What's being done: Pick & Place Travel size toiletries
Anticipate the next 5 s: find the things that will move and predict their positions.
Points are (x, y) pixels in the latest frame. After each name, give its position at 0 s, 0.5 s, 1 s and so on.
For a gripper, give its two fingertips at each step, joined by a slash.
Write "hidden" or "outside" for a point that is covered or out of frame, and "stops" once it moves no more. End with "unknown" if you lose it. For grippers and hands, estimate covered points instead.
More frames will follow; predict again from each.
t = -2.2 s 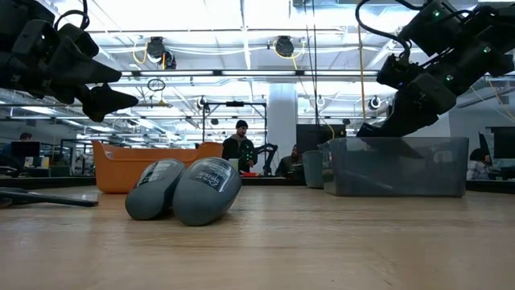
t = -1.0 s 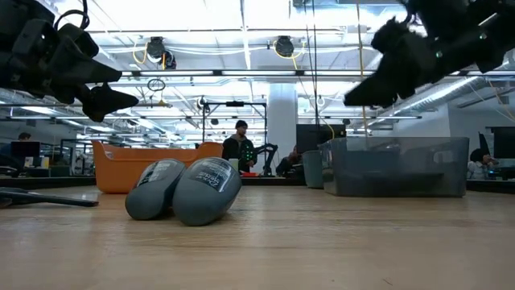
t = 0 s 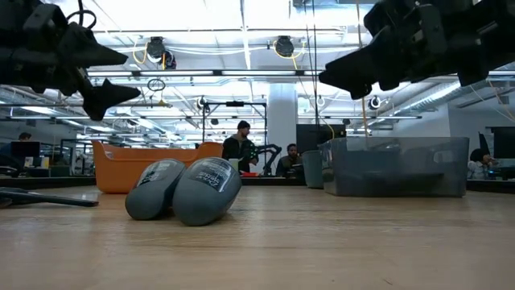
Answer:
grey Dove deodorant stick: (156, 189) (156, 189) (156, 189) (156, 189) (156, 189) (69, 187) (13, 189) (9, 193) (10, 194) (11, 193) (33, 159)
robot's left gripper: (142, 92)/(128, 61) (142, 94)/(128, 64) (141, 94)/(128, 64) (153, 82)/(139, 47) (183, 99)/(166, 74) (168, 189)/(157, 185) (151, 151)/(130, 136) outside outside outside outside
robot's right gripper: (321, 63)/(314, 72) (328, 82)/(321, 91) (334, 73)/(326, 84) (333, 78)/(325, 87) (333, 79)/(325, 89) (332, 74)/(324, 85) stops

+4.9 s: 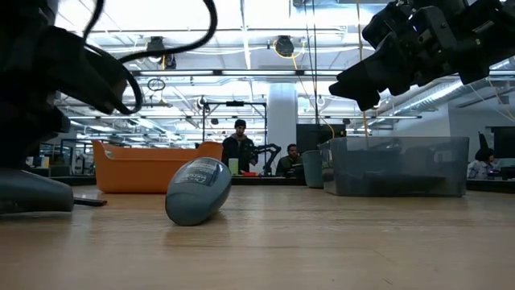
grey Dove deodorant stick: (16, 191) (101, 29) (147, 27) (180, 41) (191, 68) (195, 78) (193, 86) (187, 103) (174, 107) (166, 130) (165, 151)
robot's left gripper: outside (131, 64)/(116, 38) outside (200, 55)/(199, 39) (206, 80)/(205, 67) (209, 87)/(209, 75) (209, 90)/(209, 80) (195, 115)/(200, 109) (181, 107)/(187, 106) (170, 134)/(177, 134) (166, 156)/(173, 158)

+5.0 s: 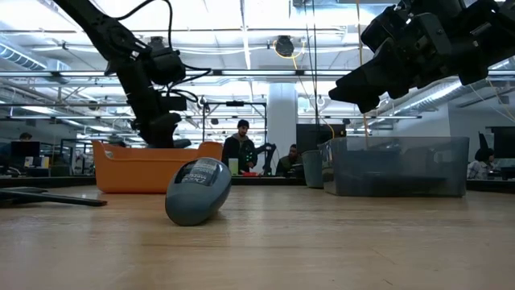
grey Dove deodorant stick: (198, 192) (198, 192) (198, 192) (198, 192) (211, 186) (219, 182) (219, 143) (238, 76) (289, 42) (311, 23) (313, 16)
robot's left gripper: (166, 156)/(173, 158) (164, 152)/(173, 154) (177, 70)/(185, 57) (178, 39)/(183, 20) (178, 39)/(182, 20) (175, 43)/(179, 25) (173, 50)/(177, 33) (179, 57)/(183, 42) (223, 28)/(226, 6) (268, 11)/outside (278, 21)/outside
robot's right gripper: (331, 80)/(324, 89) (330, 80)/(323, 90) (313, 39)/(307, 53) (185, 84)/(182, 88) (215, 160)/(196, 155) (241, 198)/(226, 189) (243, 192)/(233, 186) (239, 80)/(236, 87) (299, 42)/(294, 53) (305, 29)/(300, 41) (307, 17)/(301, 32)

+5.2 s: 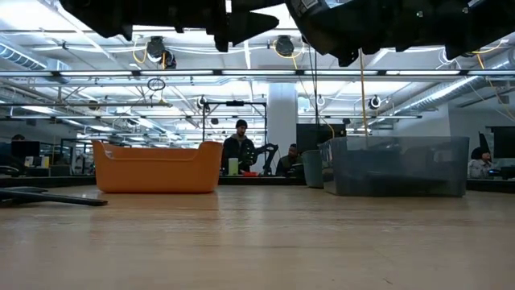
grey Dove deodorant stick: (313, 13) (313, 13) (313, 13) (274, 19) (226, 27) (178, 35) (178, 42) (177, 48) (177, 52) (177, 54) (177, 57)
robot's left gripper: (278, 18)/outside (314, 14)/outside (322, 7)/outside outside (232, 6)/outside (195, 33)/(197, 27) (194, 48)/(197, 43) (194, 51)/(196, 47) stops
robot's right gripper: (307, 16)/(301, 30) (305, 20)/(299, 34) (306, 18)/(300, 32) (311, 32)/(303, 48) (337, 33)/(327, 50) (375, 61)/(362, 75) (392, 67)/(375, 83) (414, 46)/(391, 65) (428, 36)/(403, 55) (427, 47)/(404, 64) (428, 41)/(404, 60)

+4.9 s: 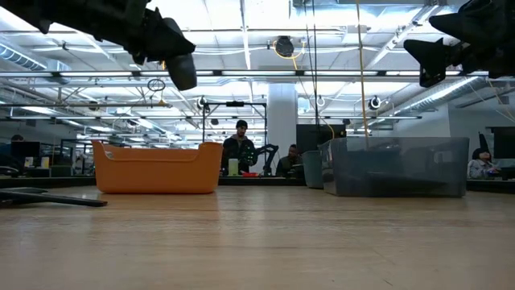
grey Dove deodorant stick: (177, 55) (174, 71) (168, 110) (163, 147) hidden hidden hidden hidden hidden hidden hidden
robot's left gripper: (193, 53)/(196, 48) (187, 69)/(192, 67) (179, 114)/(185, 113) (170, 144)/(178, 146) (171, 135)/(184, 138) (166, 91)/(167, 83) (84, 127)/(54, 121) (63, 169)/(15, 174) (54, 192)/(6, 207) (36, 200)/outside (45, 201)/(26, 205)
robot's right gripper: (428, 41)/(404, 59) (428, 41)/(404, 60) (419, 48)/(400, 65) stops

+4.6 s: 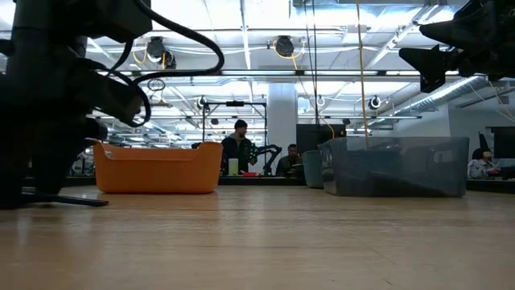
thin black toothbrush: (51, 198) (51, 199) (51, 195) (56, 175) (68, 156) (114, 136) (159, 116) hidden hidden hidden hidden
robot's left gripper: (41, 200)/(1, 207) (44, 201)/(28, 205) (43, 201)/(28, 204) (40, 197)/(25, 200) (67, 150)/(54, 150) (125, 105)/(117, 106) (162, 120)/(158, 121) (166, 153)/(164, 154) (161, 158)/(158, 161) (140, 136)/(139, 140) (52, 97)/(67, 92)

